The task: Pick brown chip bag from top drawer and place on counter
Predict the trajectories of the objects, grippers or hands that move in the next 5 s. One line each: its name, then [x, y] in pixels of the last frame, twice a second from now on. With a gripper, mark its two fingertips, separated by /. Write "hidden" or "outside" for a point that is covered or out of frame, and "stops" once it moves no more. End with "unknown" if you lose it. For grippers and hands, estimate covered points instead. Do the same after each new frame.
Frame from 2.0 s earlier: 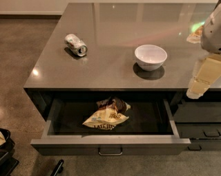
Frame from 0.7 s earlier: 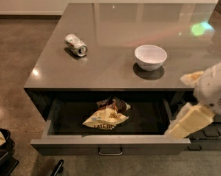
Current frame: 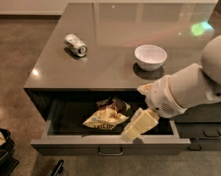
robot gripper: [124, 138]/[138, 89] [107, 145]/[126, 98] [102, 146]/[124, 101] [103, 144]/[127, 102] [99, 140]/[124, 101] [93, 135]/[119, 98] [87, 131]/[114, 96] [86, 133]/[114, 99] [86, 135]/[113, 102] [92, 137]/[114, 108] [95, 132]/[108, 113]

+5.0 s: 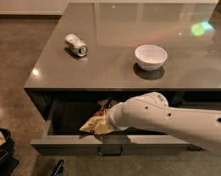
brown chip bag: [105, 117] [108, 117] [122, 113] [139, 106] [151, 99] [135, 85] [117, 70] [105, 59] [88, 47] [88, 40] [88, 38]
robot gripper: [95, 132]/[108, 113] [99, 125]/[104, 117] [116, 115]/[119, 109] [137, 103]/[139, 98] [153, 90]/[154, 85] [139, 70]/[140, 65] [119, 49]/[119, 45] [106, 35]/[105, 31] [90, 25]/[88, 21] [90, 22]/[87, 18] [89, 24]/[90, 19]

